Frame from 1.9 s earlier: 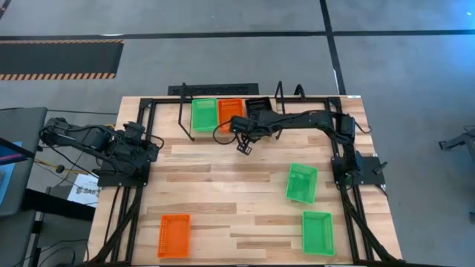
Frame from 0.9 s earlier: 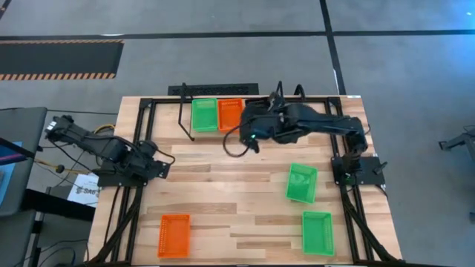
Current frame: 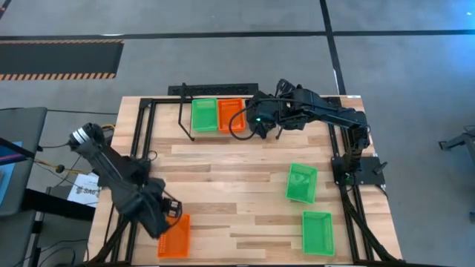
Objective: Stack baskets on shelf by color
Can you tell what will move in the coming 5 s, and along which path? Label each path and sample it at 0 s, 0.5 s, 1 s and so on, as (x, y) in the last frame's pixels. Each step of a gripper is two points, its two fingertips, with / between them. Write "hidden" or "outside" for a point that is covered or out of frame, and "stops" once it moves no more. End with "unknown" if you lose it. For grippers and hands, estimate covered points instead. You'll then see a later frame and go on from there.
orange plastic basket: (174, 236) (174, 236) (174, 236) (174, 236) (174, 236) (174, 236) (174, 236) (185, 226) (209, 199) (223, 180) (223, 179)
robot's left gripper: (159, 203)/(166, 205) (151, 225)/(159, 226) (155, 224)/(162, 225) (159, 225)/(167, 225) (162, 226)/(170, 226) (161, 225)/(168, 225) (160, 223)/(167, 222) (172, 230)/(178, 230) (204, 194)/(204, 194) (219, 165)/(219, 165) (212, 172)/(212, 172)
robot's right gripper: (264, 101)/(264, 101) (259, 106)/(259, 105) (256, 135)/(256, 135) (278, 138)/(278, 137) (289, 133)/(289, 132) stops

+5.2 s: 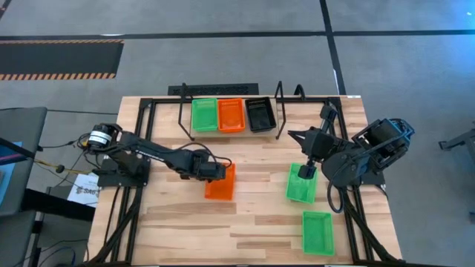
orange plastic basket: (220, 181) (222, 182) (226, 181) (227, 181) (227, 181) (227, 181) (227, 181) (227, 181) (227, 180) (228, 158) (229, 107)
robot's left gripper: (211, 174)/(211, 174) (212, 174)/(215, 174) (221, 160)/(226, 161) (200, 146)/(204, 150) (170, 162)/(173, 169) (159, 158)/(162, 166) (161, 156)/(164, 163) stops
robot's right gripper: (289, 131)/(289, 130) (289, 131)/(289, 130) (289, 131)/(289, 130) (286, 130)/(286, 128) (261, 172)/(262, 171) (245, 192)/(249, 192) (236, 181)/(246, 181) (230, 189)/(240, 190) (238, 189)/(239, 189) (246, 156)/(246, 156) (240, 100)/(241, 100)

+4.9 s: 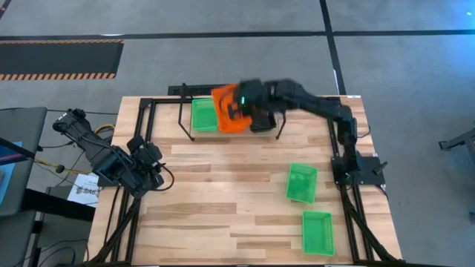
orange plastic basket: (230, 106) (226, 109) (229, 110) (229, 111) (229, 113) (230, 114) stops
robot's right gripper: (244, 107)/(244, 107) (235, 107)/(235, 107) (239, 109)/(239, 109) (238, 110)/(239, 110) (239, 112)/(239, 112) (237, 112)/(240, 112) (235, 111)/(238, 110) (237, 114)/(240, 114) (249, 133)/(253, 131) (254, 180)/(259, 178) (281, 218)/(288, 217)

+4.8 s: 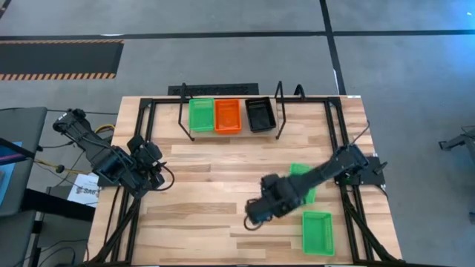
green plastic basket: (318, 233) (318, 233) (318, 233) (317, 233) (308, 232) (290, 220) (252, 180) (249, 182) (245, 184) (242, 183) (238, 182)
robot's right gripper: (270, 205)/(276, 204) (288, 234)/(300, 235) (295, 241)/(307, 242) (297, 237)/(309, 238) (291, 239)/(300, 240) (275, 233)/(275, 233) (233, 178)/(233, 178) (231, 179)/(231, 179) (232, 194)/(232, 194) (221, 191)/(226, 190) (212, 183)/(218, 179)

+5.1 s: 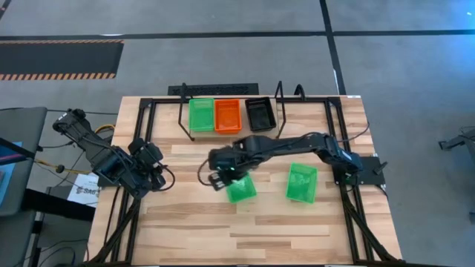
green plastic basket: (238, 182) (238, 182) (238, 182) (238, 182) (238, 182) (238, 182) (238, 182) (239, 182) (246, 182) (250, 182) (251, 182)
robot's left gripper: (163, 159)/(167, 165) (164, 159)/(168, 165) (163, 159)/(168, 165) (171, 167)/(176, 171) (196, 181)/(202, 181) (211, 178)/(217, 178) (218, 176)/(223, 176) (218, 179)/(223, 179) (236, 183)/(238, 184) (237, 185)/(238, 185) (240, 172)/(241, 172)
robot's right gripper: (224, 184)/(230, 181) (253, 199)/(259, 196) (267, 219)/(274, 216) (288, 191)/(293, 188) (298, 151)/(302, 147) (301, 147)/(305, 142) stops

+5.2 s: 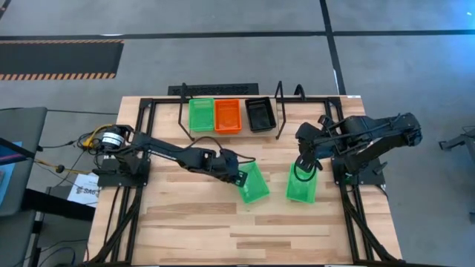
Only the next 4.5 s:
green plastic basket: (251, 182) (247, 184) (249, 183) (249, 184) (249, 183) (248, 182) (254, 182) (268, 182) (272, 182) (272, 182)
robot's left gripper: (239, 176)/(240, 177) (234, 178)/(234, 179) (242, 175)/(242, 176) (231, 182)/(229, 183) (237, 182)/(231, 185) (241, 182)/(235, 185) (244, 173)/(238, 176) (264, 169)/(260, 175) (254, 188)/(247, 190) (260, 182)/(254, 183)

